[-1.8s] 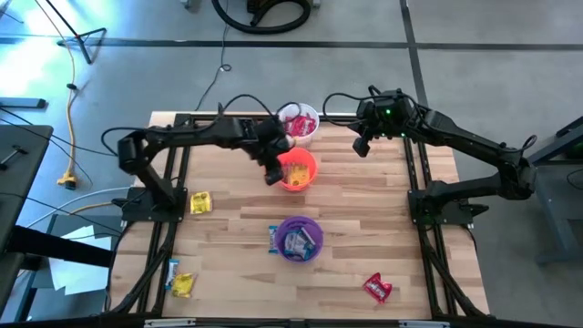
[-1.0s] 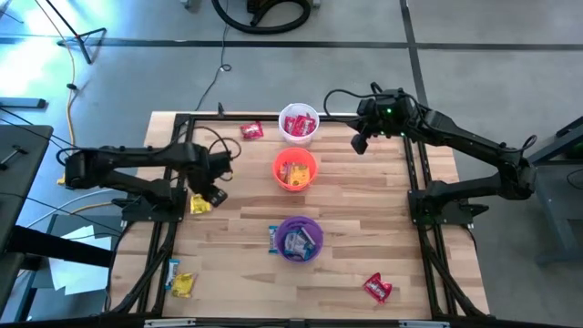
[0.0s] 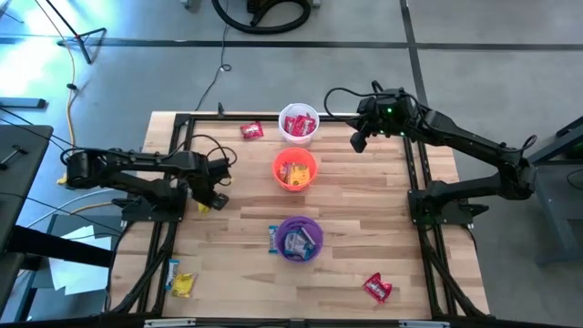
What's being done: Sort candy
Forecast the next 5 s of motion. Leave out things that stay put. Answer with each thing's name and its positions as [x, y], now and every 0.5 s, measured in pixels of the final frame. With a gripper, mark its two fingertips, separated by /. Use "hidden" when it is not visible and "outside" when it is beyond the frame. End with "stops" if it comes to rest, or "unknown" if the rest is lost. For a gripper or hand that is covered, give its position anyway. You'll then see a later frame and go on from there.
yellow candy packet: [203, 204] [239, 190] [275, 176] [296, 168] stops
robot's left gripper: [209, 206]/[210, 206] [252, 171]/[252, 171] [293, 160]/[293, 160] [294, 174]/[295, 174] [296, 164]/[299, 168] [289, 142]/[292, 149] [270, 147]/[273, 154] [258, 158]/[262, 164] stops
robot's right gripper: [346, 121]/[346, 121] [346, 121]/[346, 121] [346, 121]/[346, 121] [346, 121]/[346, 121] [346, 121]/[346, 121] [334, 136]/[334, 136] [333, 187]/[333, 187] [354, 235]/[357, 233] [375, 282]/[380, 274] [371, 287]/[375, 280] [374, 295]/[374, 286]

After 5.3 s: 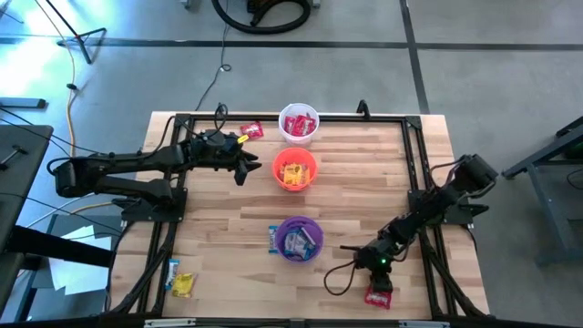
red candy packet: [379, 297] [361, 279] [332, 160] [308, 113] [304, 117] [301, 121] stops
robot's left gripper: [258, 158]/[261, 164] [255, 152]/[258, 158] [251, 144]/[254, 150] [251, 144]/[254, 149] [250, 142]/[254, 147] [250, 142]/[253, 147] [250, 143]/[253, 148] [241, 169]/[241, 169] [236, 205]/[236, 205] [236, 240]/[236, 240] [193, 269]/[196, 270]
robot's right gripper: [374, 293]/[373, 287] [358, 275]/[358, 275] [333, 159]/[333, 159] [312, 108]/[312, 108] [305, 120]/[305, 120] [303, 120]/[306, 118] [293, 108]/[297, 105] [299, 113]/[299, 113] [332, 123]/[332, 123] [341, 118]/[341, 118] [342, 119]/[342, 119]

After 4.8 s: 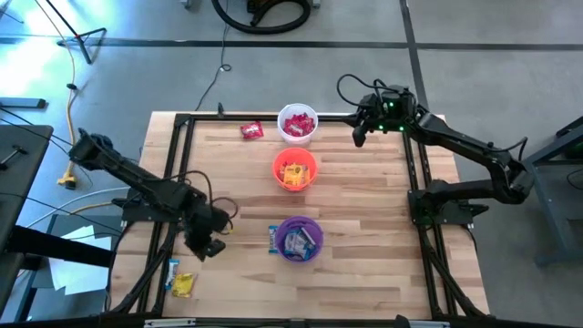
blue and silver candy bar: [171, 274] [171, 274] [171, 274] [179, 277] [201, 270] [240, 244] [274, 223] [285, 224] [292, 228] [290, 233] [289, 232]
yellow candy packet: [183, 285] [183, 285] [183, 285] [190, 288] [199, 293] [205, 297] [210, 300] stops
robot's left gripper: [202, 260]/[202, 260] [176, 267]/[183, 270] [170, 269]/[177, 272] [169, 273]/[176, 277] [192, 279]/[194, 280] [233, 254]/[233, 254] [277, 208]/[278, 208] [298, 208]/[298, 208] [297, 223]/[297, 223] [298, 233]/[298, 233] [296, 226]/[296, 226]

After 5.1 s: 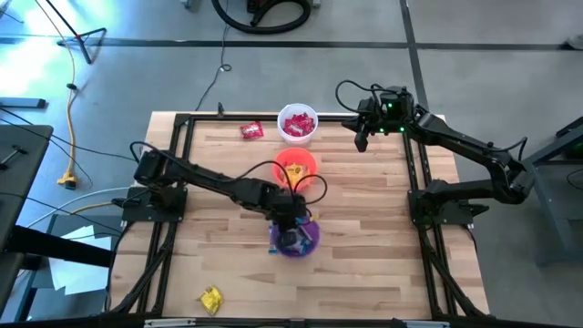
robot's left gripper: [296, 224]/[296, 225] [296, 223]/[296, 228] [307, 212]/[308, 218] [298, 187]/[298, 187] [275, 147]/[275, 147] [250, 128]/[251, 129] [234, 128]/[239, 132] [240, 130]/[246, 137] [241, 131]/[247, 138] [244, 132]/[245, 134] [247, 129]/[247, 129]
robot's right gripper: [342, 124]/[342, 124] [342, 124]/[342, 124] [342, 124]/[342, 124] [342, 125]/[342, 125] [342, 124]/[342, 124] [343, 122]/[343, 122] [347, 115]/[347, 115] stops

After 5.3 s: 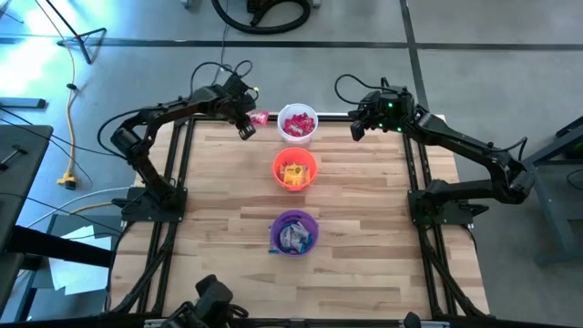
red candy packet: [258, 118] [258, 124] [267, 120] [283, 110] [294, 115] [295, 121] stops
robot's left gripper: [249, 123]/[249, 123] [254, 128]/[254, 129] [257, 124]/[257, 124] [281, 110]/[281, 110] [288, 121]/[288, 121] [288, 125]/[288, 125] [287, 124]/[289, 126] [288, 115]/[289, 117] [291, 119]/[291, 119] [290, 117]/[290, 117] [268, 126]/[268, 126]

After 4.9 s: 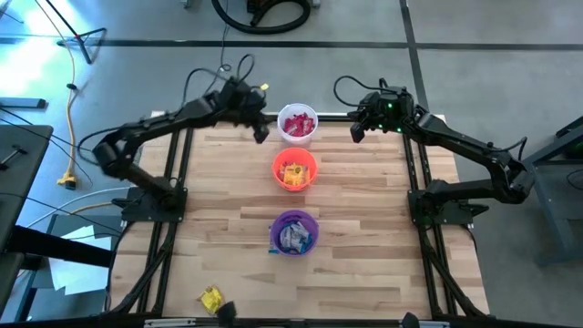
yellow candy packet: [210, 300] [210, 300] [210, 300] [210, 300] [210, 300] [211, 299] [214, 297] [221, 267] [255, 205] [272, 184] [284, 175]
robot's left gripper: [274, 120]/[274, 120] [243, 160]/[243, 160] [226, 200]/[226, 200] [212, 244]/[212, 244] [206, 294]/[207, 295] [206, 295]/[208, 305] [211, 291]/[212, 298] [216, 273]/[216, 273] [250, 208]/[250, 208] [286, 159]/[286, 159] [296, 153]/[296, 153]
robot's right gripper: [347, 114]/[347, 114] [346, 114]/[346, 114] [342, 117]/[342, 117] [337, 126]/[337, 126] [332, 134]/[332, 134] stops

